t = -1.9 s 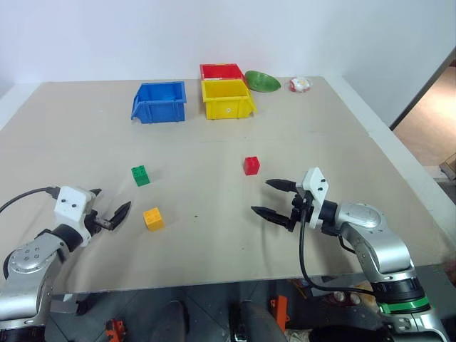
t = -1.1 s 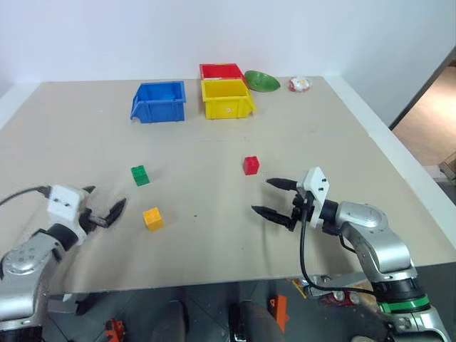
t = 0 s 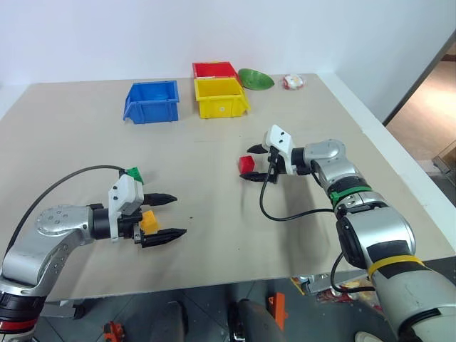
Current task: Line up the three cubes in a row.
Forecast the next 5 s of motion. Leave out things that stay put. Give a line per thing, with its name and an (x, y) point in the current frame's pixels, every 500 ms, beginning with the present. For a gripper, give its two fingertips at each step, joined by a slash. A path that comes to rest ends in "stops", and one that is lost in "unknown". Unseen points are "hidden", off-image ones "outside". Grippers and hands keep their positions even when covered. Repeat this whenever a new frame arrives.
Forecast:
red cube: (247, 165) (245, 165) (245, 166) (246, 166) (241, 189) (241, 197) (236, 201) stops
left gripper: (177, 199)/(187, 230) (173, 199)/(185, 230) (170, 197)/(183, 227) (170, 194)/(184, 224) (176, 198)/(188, 229) (177, 197)/(189, 229) (177, 197)/(188, 229) (173, 196)/(187, 227) (99, 152)/(133, 160) (109, 157)/(142, 161) (114, 162)/(146, 163)
right gripper: (247, 151)/(239, 175) (242, 150)/(235, 175) (241, 155)/(237, 170) (242, 156)/(238, 169) (234, 179)/(234, 193) (233, 187)/(233, 202) (228, 191)/(229, 206) (228, 185)/(230, 214) (230, 150)/(224, 181) (233, 143)/(225, 174) (235, 137)/(226, 168)

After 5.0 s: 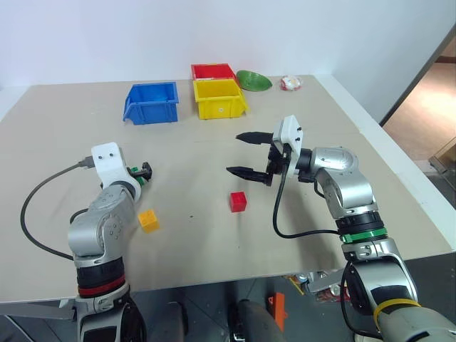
green cube: (135, 177) (135, 177) (132, 176) (144, 157) (170, 176) (195, 195) (202, 202) (201, 207) stops
left gripper: (114, 162)/(146, 163) (116, 169)/(145, 170) (124, 172)/(138, 172) (140, 152)/(156, 158) (168, 170)/(179, 181) (196, 187)/(203, 203) (203, 193)/(209, 211) (202, 199)/(207, 215) (206, 197)/(208, 224) (196, 186)/(199, 215) (165, 181)/(185, 204)
right gripper: (235, 137)/(226, 168) (237, 138)/(227, 169) (234, 144)/(228, 176) (232, 143)/(227, 176) (236, 143)/(231, 176) (241, 143)/(235, 176) (242, 146)/(237, 178) (242, 165)/(242, 197) stops

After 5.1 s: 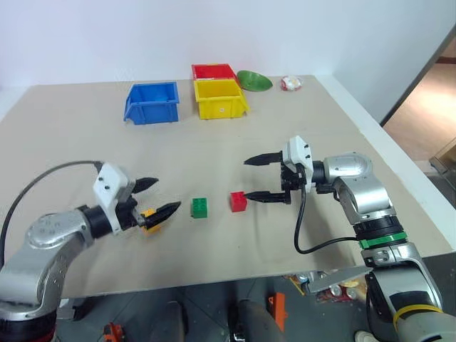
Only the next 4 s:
yellow cube: (148, 222) (149, 220) (149, 220) (150, 216) (151, 211) (154, 208) (156, 209) stops
left gripper: (159, 180)/(182, 202) (140, 194)/(165, 213) (147, 204)/(168, 226) (153, 203)/(168, 222) (160, 202)/(168, 219) (167, 202)/(168, 217) (168, 200)/(169, 220) (169, 198)/(169, 224) (169, 192)/(167, 224)

